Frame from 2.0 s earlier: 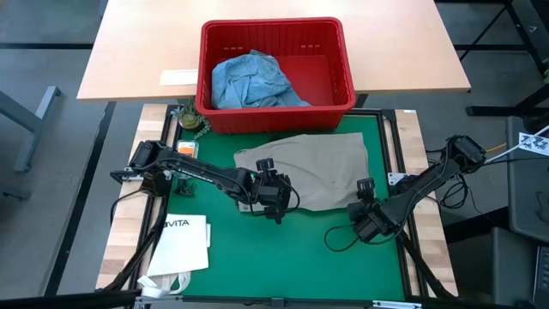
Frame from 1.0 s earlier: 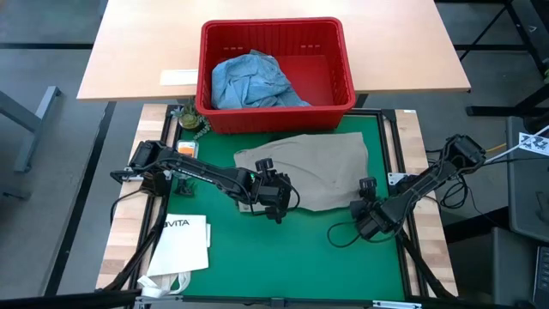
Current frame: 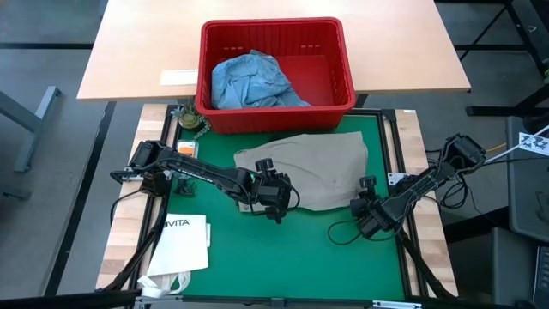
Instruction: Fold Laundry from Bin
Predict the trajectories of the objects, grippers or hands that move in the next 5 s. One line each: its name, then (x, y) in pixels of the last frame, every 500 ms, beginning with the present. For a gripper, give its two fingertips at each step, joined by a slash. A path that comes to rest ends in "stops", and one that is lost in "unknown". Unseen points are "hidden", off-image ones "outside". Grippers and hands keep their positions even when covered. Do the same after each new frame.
light gray cloth: (305, 173) (304, 173) (304, 173) (304, 173) (304, 173) (303, 174) (303, 174) (301, 176) (301, 175) (299, 174) (294, 173)
left gripper: (269, 191)/(273, 191) (269, 191)/(273, 191) (269, 191)/(273, 191) (269, 191)/(273, 191) (269, 191)/(273, 191) (269, 191)/(273, 191) (269, 191)/(273, 191) (272, 202)/(277, 202) (278, 194)/(283, 194) (283, 191)/(287, 190) (276, 192)/(280, 191)
right gripper: (357, 193)/(363, 196) (358, 194)/(361, 196) (358, 195)/(361, 197) (356, 193)/(360, 194) (359, 190)/(362, 192) (360, 191)/(364, 193) (361, 193)/(365, 194) (360, 196)/(363, 198) (359, 187)/(363, 189) (346, 172)/(349, 174) (322, 162)/(324, 165)

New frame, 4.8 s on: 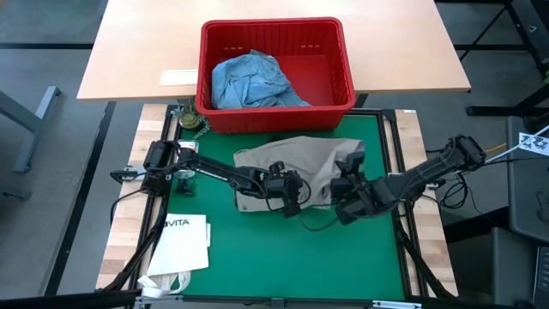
light gray cloth: (298, 173) (287, 172) (277, 170) (271, 173) (266, 177) (262, 181) (258, 183) stops
left gripper: (285, 191)/(289, 190) (263, 193)/(267, 193) (241, 196)/(245, 195) (236, 201)/(240, 200) (234, 204)/(238, 203) (232, 206)/(236, 205) (232, 207)/(236, 206) (230, 208)/(235, 207) (231, 208)/(235, 207) (237, 203)/(241, 202) (241, 200)/(246, 198)
right gripper: (335, 161)/(338, 164) (302, 164)/(304, 166) (269, 166)/(270, 169) (254, 174)/(254, 177) (244, 180)/(244, 183) (234, 186)/(234, 189) (233, 182)/(233, 191) (236, 175)/(236, 190) (249, 174)/(250, 189) (279, 177)/(278, 193) (303, 180)/(301, 197)

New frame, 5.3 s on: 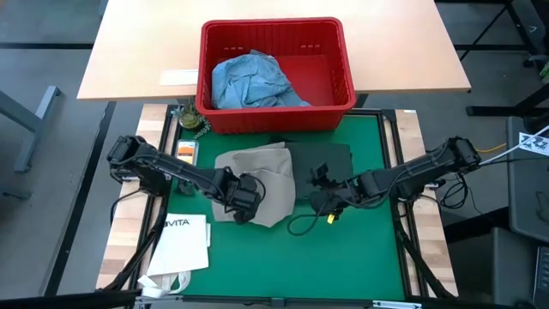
light gray cloth: (254, 185) (252, 188) (250, 189) (248, 190) (245, 191) (245, 191) (245, 191) (245, 191) (245, 191) (244, 190) (241, 187)
left gripper: (240, 202)/(244, 200) (232, 213)/(237, 211) (227, 217)/(231, 215) (222, 218)/(227, 216) (218, 220)/(222, 218) (216, 208)/(219, 205) (213, 195)/(215, 192) (212, 187)/(213, 183) (214, 185)/(215, 182) (208, 185)/(210, 180) (207, 179)/(208, 174)
right gripper: (305, 182)/(302, 198) (291, 185)/(291, 200) (284, 186)/(285, 200) (278, 187)/(280, 201) (273, 188)/(274, 201) (273, 188)/(274, 201) (273, 189)/(274, 202) (273, 189)/(274, 202) (273, 189)/(274, 202) (274, 176)/(274, 191) (272, 158)/(271, 171)

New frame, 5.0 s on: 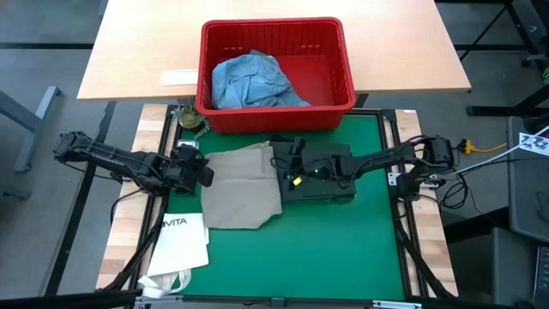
left gripper: (207, 179)/(208, 174) (208, 175)/(210, 168) (214, 178)/(219, 167) (231, 208)/(237, 203) (232, 221)/(237, 217) (230, 226)/(235, 223) (231, 228)/(236, 225) (235, 201)/(239, 197) (231, 189)/(234, 185) (228, 185)/(230, 181) (225, 183)/(227, 179)
right gripper: (272, 158)/(271, 171) (267, 160)/(266, 173) (265, 153)/(263, 166) (260, 155)/(257, 167) (254, 151)/(253, 163) (253, 150)/(252, 162) (250, 152)/(249, 164) (251, 180)/(253, 195) (260, 207)/(263, 219) (266, 202)/(269, 214) (272, 190)/(275, 204)

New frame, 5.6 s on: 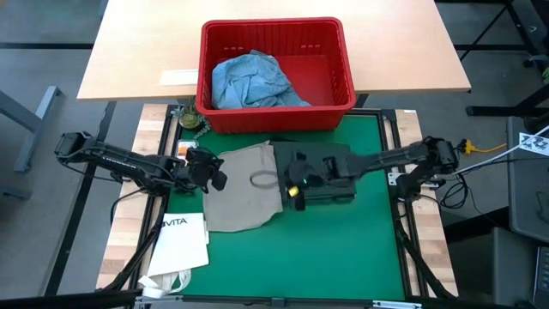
light gray cloth: (243, 188) (243, 188) (242, 188) (240, 187) (238, 186) (250, 181) (271, 173) (287, 167) (291, 165) stops
left gripper: (221, 181)/(224, 177) (221, 182)/(224, 178) (221, 182)/(224, 178) (221, 182)/(224, 178) (221, 182)/(224, 178) (220, 183)/(225, 174) (219, 185)/(225, 167) (221, 189)/(228, 172) (231, 198)/(239, 188) (245, 203)/(251, 194) (250, 196)/(255, 187)
right gripper: (280, 175)/(281, 191) (274, 161)/(277, 178) (269, 165)/(272, 181) (265, 168)/(267, 178) (262, 171)/(263, 176) (271, 166)/(272, 169) (294, 157)/(295, 161) (311, 150)/(312, 154) stops

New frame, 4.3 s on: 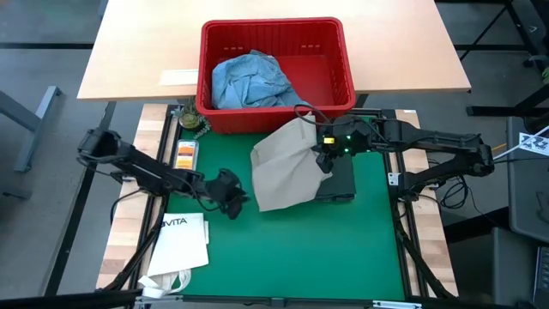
light gray cloth: (291, 165) (291, 164) (291, 164) (291, 164) (290, 164) (289, 165) (283, 162) (277, 158) (273, 155) (269, 148) (264, 147)
left gripper: (243, 205)/(250, 197) (248, 199)/(254, 190) (253, 193)/(258, 182) (257, 188)/(260, 178) (259, 186)/(262, 178) (261, 183)/(263, 178) (260, 177)/(261, 173) (253, 167)/(254, 163) (247, 161)/(248, 157) (246, 157)/(247, 153) (242, 154)/(243, 149)
right gripper: (311, 148)/(311, 151) (311, 148)/(311, 151) (311, 148)/(311, 152) (311, 148)/(311, 152) (311, 148)/(311, 151) (311, 147)/(311, 150) (302, 144)/(302, 147) (293, 140)/(294, 143) (290, 138)/(291, 142) (283, 133)/(284, 136) (276, 133)/(277, 137)

